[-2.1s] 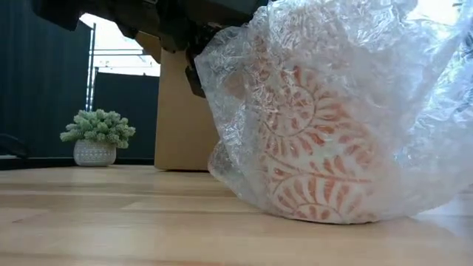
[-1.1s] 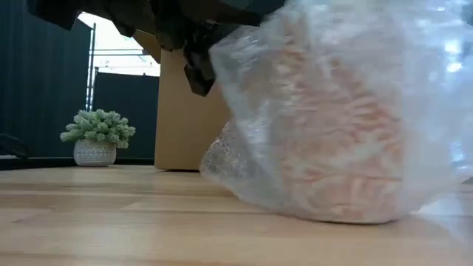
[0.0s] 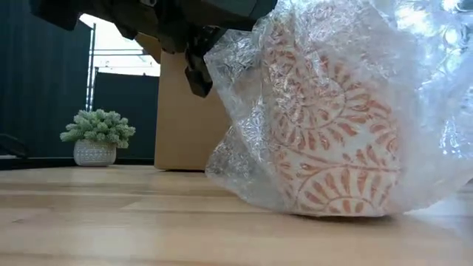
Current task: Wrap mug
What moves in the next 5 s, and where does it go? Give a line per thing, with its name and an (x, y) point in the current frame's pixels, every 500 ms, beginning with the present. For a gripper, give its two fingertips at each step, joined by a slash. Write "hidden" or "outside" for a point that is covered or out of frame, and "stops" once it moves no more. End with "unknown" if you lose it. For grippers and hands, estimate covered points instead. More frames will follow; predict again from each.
white mug with orange pattern: (329, 120) (329, 123) (329, 127) (327, 129) (328, 128) (333, 127) (340, 129) (345, 129) stops
clear bubble wrap: (346, 103) (344, 108) (342, 112) (344, 113) (347, 112) (356, 110) (360, 111) (362, 111) (364, 110) (367, 114) (364, 115)
left gripper: (313, 41)/(292, 55) (314, 41)/(291, 55) (314, 41)/(290, 56) (235, 1)/(214, 4) (231, 103)/(210, 101) (302, 33)/(279, 48) (315, 48)/(295, 59) (319, 49)/(297, 59) (320, 49)/(297, 59) (322, 49)/(299, 59) (265, 18)/(262, 49)
right gripper: outside outside (344, 114)/(314, 80) (343, 123)/(316, 86) (346, 127)/(318, 87) (360, 131)/(327, 89) (369, 130)/(333, 89) outside (319, 31)/(312, 28) (319, 90)/(321, 78) (331, 112)/(330, 96)

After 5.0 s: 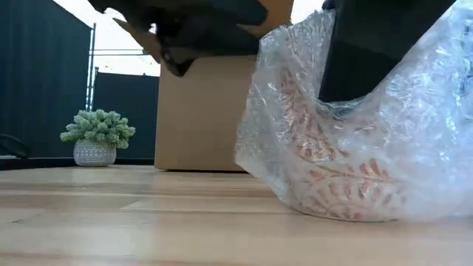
left gripper: (265, 18)/(262, 49) outside outside outside outside (170, 51)/(164, 50) (169, 57)/(164, 57) (169, 60)/(164, 61) (167, 61)/(163, 61) (141, 49)/(136, 47) (94, 33)/(88, 29)

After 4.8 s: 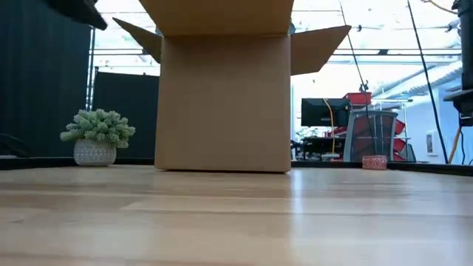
left gripper: (105, 27)/(99, 25) (78, 42)/(72, 35) (50, 43)/(38, 34) (90, 54)/(80, 58) (97, 42)/(94, 50) (99, 43)/(97, 54) (100, 74)/(96, 80) (100, 69)/(96, 74) (108, 66)/(104, 70) (122, 74)/(118, 77) (127, 81)/(123, 82)
right gripper: outside outside (352, 66)/(356, 66) (341, 75)/(344, 76) (354, 64)/(357, 65) (364, 67)/(367, 69) stops

